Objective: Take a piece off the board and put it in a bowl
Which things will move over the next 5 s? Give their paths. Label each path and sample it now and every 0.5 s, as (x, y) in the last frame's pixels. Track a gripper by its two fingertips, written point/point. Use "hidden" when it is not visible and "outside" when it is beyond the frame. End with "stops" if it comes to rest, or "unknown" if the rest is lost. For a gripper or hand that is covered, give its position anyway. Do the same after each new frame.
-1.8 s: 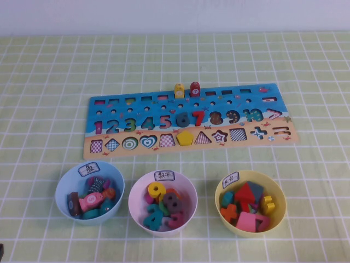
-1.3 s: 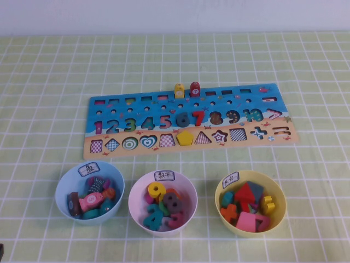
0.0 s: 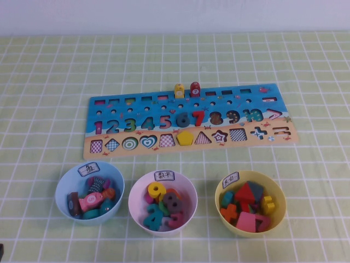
robot's right gripper: outside outside (340, 83)/(340, 83) (253, 65)/(253, 65) (201, 78)/(216, 70) (188, 72)/(204, 66) (187, 77)/(202, 72) (188, 85)/(202, 81) (188, 86)/(201, 81) (190, 86)/(198, 84) (193, 85)/(200, 82)

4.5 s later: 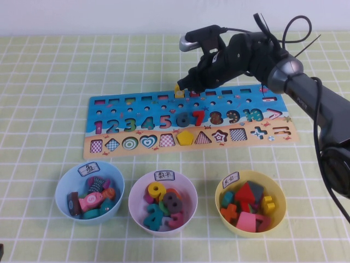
red fish piece marked 7: (195, 89) (196, 89) (190, 94) (191, 93) hidden hidden hidden hidden hidden hidden hidden
robot's right gripper: (190, 86)/(198, 84) (193, 85)/(200, 82) (202, 74)/(202, 74) (194, 82)/(209, 76) (188, 94)/(207, 85) (182, 97)/(199, 87) (186, 96)/(197, 90) (189, 95)/(200, 88) (205, 79)/(217, 71) (176, 52)/(189, 45) (126, 179)/(130, 160)

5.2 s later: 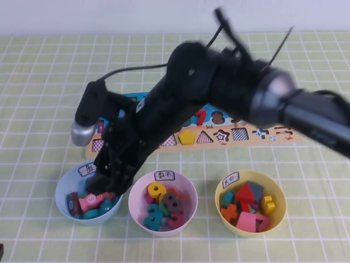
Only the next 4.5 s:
robot's right gripper: (94, 188)/(100, 168) (83, 189)/(94, 169) (104, 143)/(104, 142) (157, 102)/(157, 102) (242, 150)/(243, 150) (298, 152)/(298, 152) outside outside outside outside

